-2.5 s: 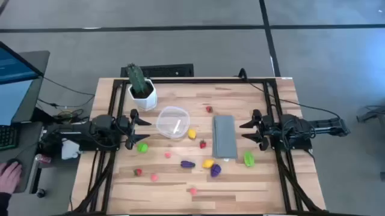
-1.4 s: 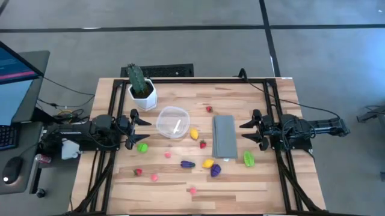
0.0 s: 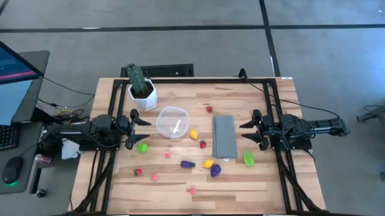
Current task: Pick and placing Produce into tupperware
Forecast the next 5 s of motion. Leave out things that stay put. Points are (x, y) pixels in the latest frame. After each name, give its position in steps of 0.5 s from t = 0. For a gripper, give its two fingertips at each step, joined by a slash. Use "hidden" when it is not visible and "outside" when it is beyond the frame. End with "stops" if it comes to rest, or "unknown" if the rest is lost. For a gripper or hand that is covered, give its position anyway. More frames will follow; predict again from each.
robot's left gripper: (152, 125)/(150, 135) (152, 125)/(150, 135) (152, 125)/(150, 135) (151, 122)/(149, 130) (151, 118)/(150, 122) (149, 112)/(149, 115) (149, 113)/(150, 116) (152, 124)/(151, 132) (152, 121)/(151, 126) (152, 123)/(149, 128) (163, 143)/(162, 151)
robot's right gripper: (242, 135)/(240, 126) (242, 135)/(240, 126) (241, 134)/(240, 125) (243, 129)/(240, 124) (245, 120)/(242, 117) (241, 122)/(240, 117) (241, 121)/(241, 117) (241, 127)/(240, 119) (241, 123)/(240, 118) (245, 121)/(243, 115) (248, 118)/(246, 112)

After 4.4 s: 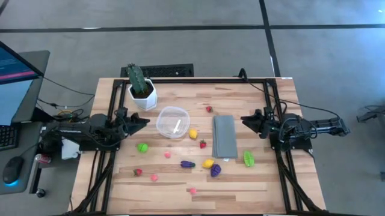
robot's left gripper: (151, 122)/(147, 126) (162, 140)/(161, 147) (165, 146)/(164, 156) (164, 150)/(165, 159) (167, 151)/(167, 161) (166, 149)/(167, 159) (167, 148)/(167, 158) (167, 149)/(168, 159) (168, 151)/(168, 158) stops
robot's right gripper: (243, 121)/(241, 117) (248, 117)/(246, 111) (249, 117)/(247, 110) (246, 117)/(244, 111) stops

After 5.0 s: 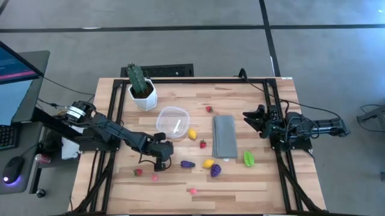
small pink toy peach: hidden hidden hidden hidden (172, 123) (179, 124) (182, 123) stops
robot's left gripper: (168, 153)/(168, 157) (173, 149)/(173, 153) (172, 130)/(173, 134) (171, 121)/(172, 124) (171, 121)/(172, 125) (171, 120)/(172, 127) (160, 123)/(161, 130) (137, 129)/(142, 134) (135, 138)/(143, 144) (136, 142)/(146, 150) (136, 145)/(146, 154)

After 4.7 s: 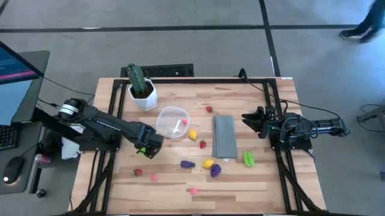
robot's left gripper: (137, 142)/(147, 151) (138, 145)/(147, 153) (139, 144)/(148, 152) (140, 145)/(147, 151) (140, 145)/(147, 151) (147, 146)/(154, 153) (160, 136)/(166, 144) (162, 122)/(167, 130) (167, 114)/(172, 121) (168, 117)/(173, 124) (167, 118)/(172, 125)

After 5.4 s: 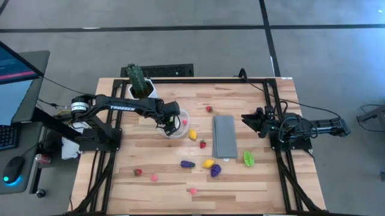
robot's left gripper: (166, 118)/(171, 125) (166, 118)/(171, 125) (166, 117)/(171, 125) (166, 117)/(172, 127) (167, 118)/(172, 130) (151, 126)/(156, 139) (142, 129)/(149, 142) (136, 135)/(144, 146) (135, 138)/(142, 150) (134, 141)/(140, 154) (136, 143)/(142, 155)
robot's right gripper: (242, 120)/(241, 115) (242, 120)/(241, 115) (242, 120)/(241, 115) (242, 120)/(241, 115) (242, 119)/(242, 114) (240, 120)/(240, 115) (235, 121)/(237, 115) (225, 115)/(230, 108) (215, 113)/(219, 105) (209, 109)/(213, 103) (209, 108)/(213, 103)

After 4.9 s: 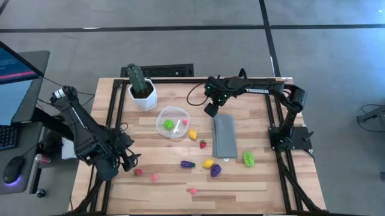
robot's right gripper: (209, 110)/(214, 104) (208, 106)/(213, 101) (208, 107)/(213, 103) (205, 110)/(210, 106) (205, 110)/(210, 105) (205, 110)/(210, 105) (205, 111)/(209, 104) (206, 111)/(210, 104) (207, 115)/(210, 108) stops

